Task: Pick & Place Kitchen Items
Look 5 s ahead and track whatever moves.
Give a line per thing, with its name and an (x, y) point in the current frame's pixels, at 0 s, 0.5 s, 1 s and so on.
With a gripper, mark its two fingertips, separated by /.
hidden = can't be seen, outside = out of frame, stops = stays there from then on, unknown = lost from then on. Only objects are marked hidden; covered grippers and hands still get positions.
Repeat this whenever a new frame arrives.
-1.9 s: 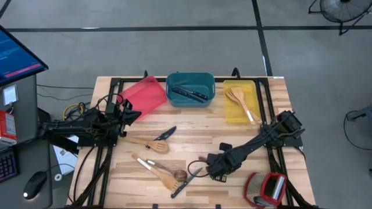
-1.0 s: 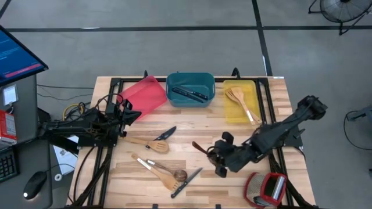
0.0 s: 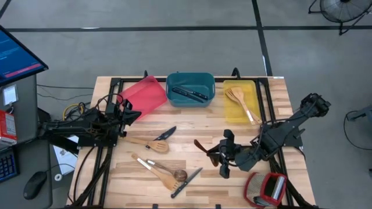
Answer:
dark wooden spoon: (207, 153) (207, 153) (207, 154) (206, 154) (204, 155) (203, 159) (208, 165) (202, 146) (181, 103) (171, 90) (170, 97)
robot's right gripper: (207, 154)/(208, 152) (207, 154)/(208, 152) (207, 155)/(207, 152) (207, 155)/(207, 152) (206, 154)/(206, 152) (201, 165)/(200, 162) (220, 188)/(218, 184) (199, 155)/(199, 151) (176, 99)/(177, 96) (179, 85)/(180, 83) (168, 97)/(169, 94)

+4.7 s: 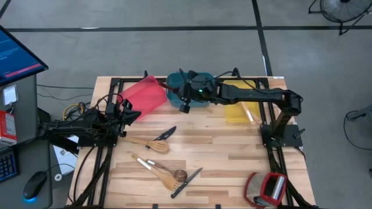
dark wooden spoon: (170, 89) (171, 102) (172, 115) (173, 120) (174, 124) (174, 124) (174, 122) (174, 116) (171, 115) (168, 114) (166, 113)
robot's left gripper: (141, 113)/(141, 113) (141, 113)/(141, 113) (141, 113)/(141, 113) (133, 108)/(133, 108) (122, 103)/(122, 103) (121, 97)/(121, 97) (139, 101)/(138, 107) (158, 100)/(157, 110) (161, 100)/(160, 112) (161, 102)/(160, 112) (167, 105)/(167, 112)
robot's right gripper: (174, 91)/(175, 89) (170, 102)/(170, 99) (171, 117)/(171, 114) (173, 121)/(173, 118) (174, 124)/(174, 121) (174, 125)/(174, 122) (174, 125)/(174, 122) (174, 116)/(174, 114) (169, 115)/(169, 112) stops

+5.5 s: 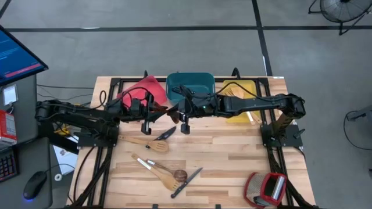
dark wooden spoon: (167, 113) (167, 112) (166, 104) (155, 93) (147, 90) (143, 93) (142, 96) (144, 99) stops
robot's left gripper: (167, 109)/(167, 109) (167, 109)/(167, 109) (167, 99)/(167, 100) (156, 89)/(156, 89) (146, 83)/(147, 83) (147, 91)/(147, 91) (145, 92)/(145, 92) (143, 91)/(147, 93) (151, 90)/(156, 96) (157, 122)/(155, 132) (154, 135)/(153, 144)
robot's right gripper: (167, 114)/(168, 112) (168, 112)/(168, 109) (182, 113)/(182, 103) (196, 115)/(197, 106) (196, 122)/(197, 115) (196, 124)/(196, 118) stops

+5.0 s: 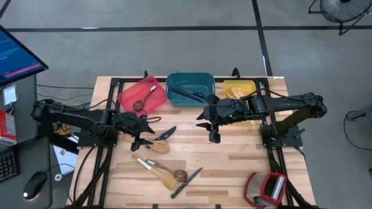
slotted wooden spoon: (146, 143) (146, 143) (146, 143) (147, 143) (147, 139) (150, 137) (154, 136) (158, 134) (161, 128) (158, 125) (150, 117)
robot's left gripper: (154, 135)/(153, 144) (149, 137)/(148, 146) (149, 137)/(148, 146) (144, 138)/(144, 147) (144, 139)/(144, 143) (146, 139)/(146, 141) (151, 139)/(151, 140) (156, 135)/(156, 137) (162, 128)/(162, 130) (160, 128)/(159, 130) (154, 125)/(152, 128)
robot's right gripper: (196, 125)/(197, 119) (197, 125)/(197, 119) (198, 125)/(198, 119) (198, 125)/(199, 119) (198, 125)/(199, 119) (199, 127)/(199, 121) (201, 130)/(201, 124) (229, 117)/(228, 110) (268, 105)/(266, 98) (260, 113)/(258, 107) (252, 118)/(251, 112)

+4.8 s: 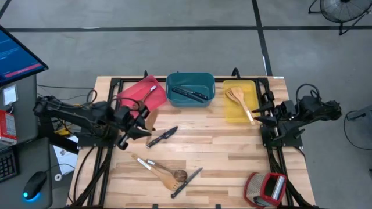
slotted wooden spoon: (151, 124) (150, 105) (149, 86) (144, 92) (139, 98) (140, 99) stops
robot's left gripper: (153, 129)/(152, 132) (160, 99)/(161, 101) (148, 89)/(150, 89) (137, 93)/(138, 93) (137, 98)/(139, 99) (137, 99)/(140, 100) (146, 101)/(150, 103) (158, 122)/(160, 127) (161, 134)/(163, 140) (160, 136)/(163, 142) (159, 138)/(159, 140)
robot's right gripper: (254, 117)/(252, 111) (252, 119)/(250, 113) (251, 120)/(249, 114) (251, 120)/(249, 114) (250, 120)/(248, 114) (250, 121)/(248, 115) (250, 120)/(248, 115) (249, 121)/(247, 116) stops

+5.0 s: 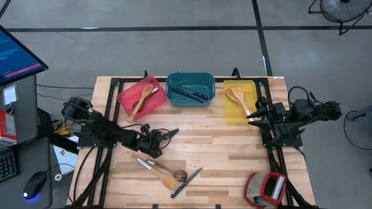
wide-bladed black knife: (163, 138) (154, 131) (144, 124) (132, 127) (148, 113) (159, 98) (168, 83) (179, 81) (188, 86) (191, 87) (192, 88)
robot's left gripper: (159, 138)/(159, 140) (161, 135)/(162, 136) (152, 124)/(151, 125) (130, 127)/(129, 129) (148, 115)/(147, 117) (161, 108)/(162, 110) (163, 88)/(165, 90) (179, 77)/(180, 79) (185, 87)/(185, 88) (190, 88)/(191, 89) (188, 89)/(189, 90)

